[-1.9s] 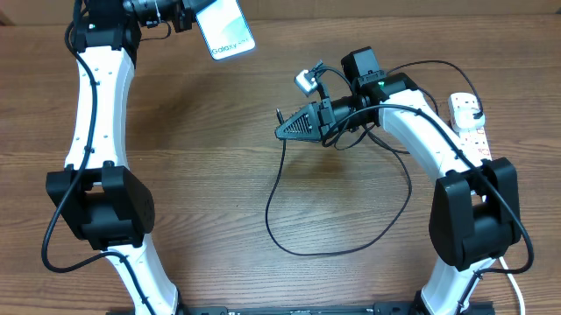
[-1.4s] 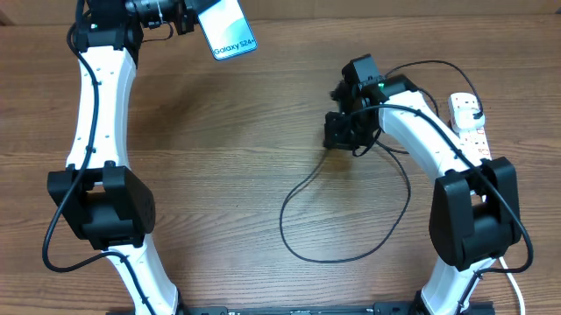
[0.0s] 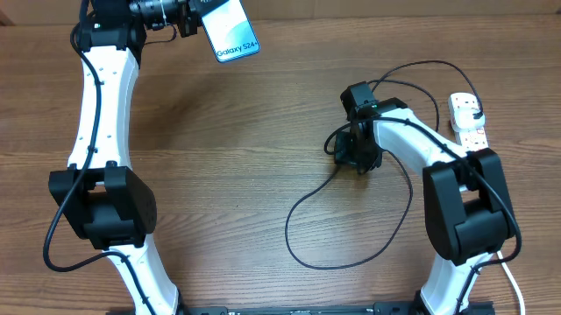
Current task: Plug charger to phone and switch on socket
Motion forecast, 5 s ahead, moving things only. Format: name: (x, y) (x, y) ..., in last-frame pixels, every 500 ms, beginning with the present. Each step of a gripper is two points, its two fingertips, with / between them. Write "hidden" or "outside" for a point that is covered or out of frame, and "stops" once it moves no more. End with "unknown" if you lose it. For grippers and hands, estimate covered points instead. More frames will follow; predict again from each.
Galaxy smartphone: (228, 25) (228, 26) (228, 25) (226, 19) (226, 13) (235, 13) (246, 15) (248, 14) (249, 14) stops
black charger cable: (377, 164) (378, 164) (376, 163) (368, 158) (362, 147) (360, 143) (357, 141) stops
robot's right gripper: (339, 162)/(353, 165) (346, 163)/(347, 163) (326, 160)/(326, 160) (276, 129)/(276, 129) (269, 92)/(269, 92) (269, 81)/(269, 81) (268, 71)/(268, 71) (267, 67)/(267, 67) stops

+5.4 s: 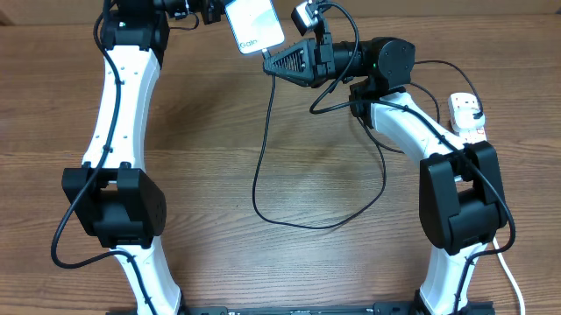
Galaxy smartphone: (253, 17) (252, 15) (254, 19) (255, 24) (242, 27) (239, 45) (255, 76) (280, 107) (294, 131) (299, 142) (298, 143)
black charger cable: (355, 139) (353, 138) (353, 139) (352, 140) (349, 141) (348, 146) (351, 155) (356, 163) (360, 167) stops
robot's left gripper: outside outside outside outside outside (240, 3)/(240, 2) (262, 63)/(263, 62) (290, 98)/(290, 98) (301, 118)/(301, 118) (303, 135)/(303, 135) (301, 132)/(302, 132)
robot's right gripper: (267, 66)/(267, 66) (266, 63)/(266, 63) (266, 67)/(266, 67) (266, 67)/(265, 68) (274, 48)/(269, 64) (303, 82)/(314, 108) (334, 102)/(358, 120) (367, 83)/(397, 99) (368, 90)/(400, 106) (368, 94)/(401, 110) (368, 95)/(401, 110)

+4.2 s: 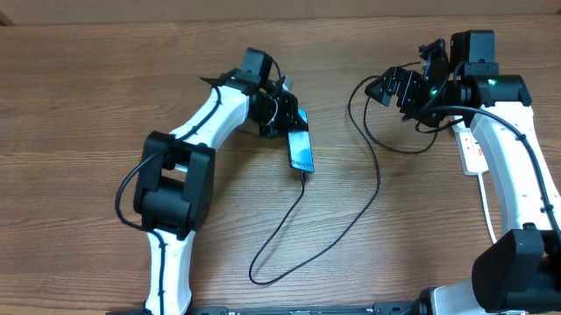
robot's left gripper: (305, 129)/(305, 129) (303, 133)/(303, 133) (301, 131)/(301, 131) (297, 132)/(304, 128) (296, 132)/(305, 127) (296, 132)/(305, 128) (289, 133)/(315, 121) (279, 138)/(311, 124) (244, 139)/(280, 132) (218, 99)/(265, 103) (212, 99)/(261, 104)

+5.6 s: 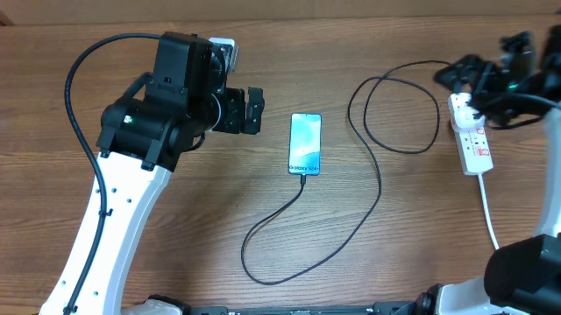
robot's right gripper: (437, 78)/(467, 100) (474, 85)/(501, 110) (472, 96)/(501, 120) (467, 108)/(496, 131) (458, 112)/(486, 133) (453, 107)/(481, 126) (452, 108)/(480, 127) (451, 110)/(479, 130) (451, 110)/(479, 130) (451, 109)/(478, 129) (445, 110)/(470, 132)

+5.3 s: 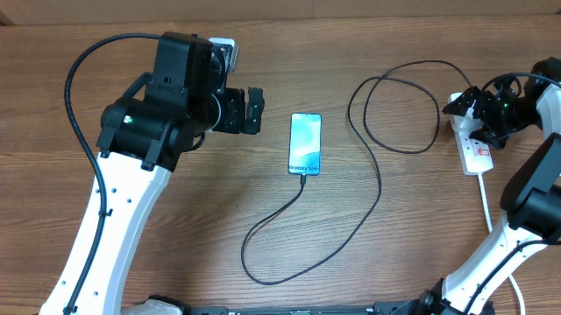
robot's left gripper: (211, 99)/(261, 105) (211, 99)/(261, 105) (212, 99)/(261, 105) (212, 99)/(261, 105) (211, 99)/(261, 105) (211, 99)/(261, 105) (210, 107)/(259, 113) (196, 93)/(248, 102) (172, 117)/(226, 135) (155, 153)/(210, 170) (164, 171)/(214, 186)
robot's right gripper: (446, 112)/(471, 135) (454, 116)/(482, 141) (491, 93)/(527, 121) (504, 93)/(543, 124) stops

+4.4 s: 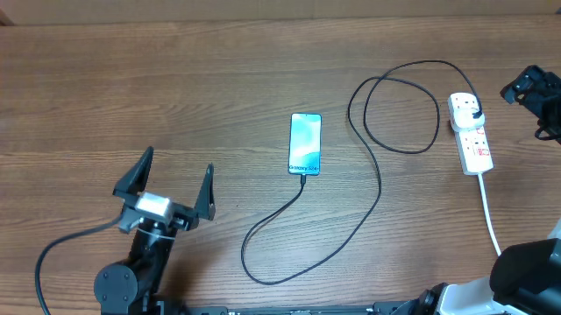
robot's left gripper: (155, 148)/(210, 165) (164, 170)/(214, 185) (165, 181)/(211, 190) (160, 181)/(207, 189) stops
robot's right gripper: (505, 93)/(544, 124) (505, 93)/(544, 124) (505, 93)/(544, 124) (505, 93)/(544, 124) (505, 93)/(544, 124) (506, 91)/(545, 122) (466, 41)/(511, 59) (397, 72)/(445, 68) (385, 159)/(428, 148) (380, 181)/(422, 172) (389, 181)/(433, 174)

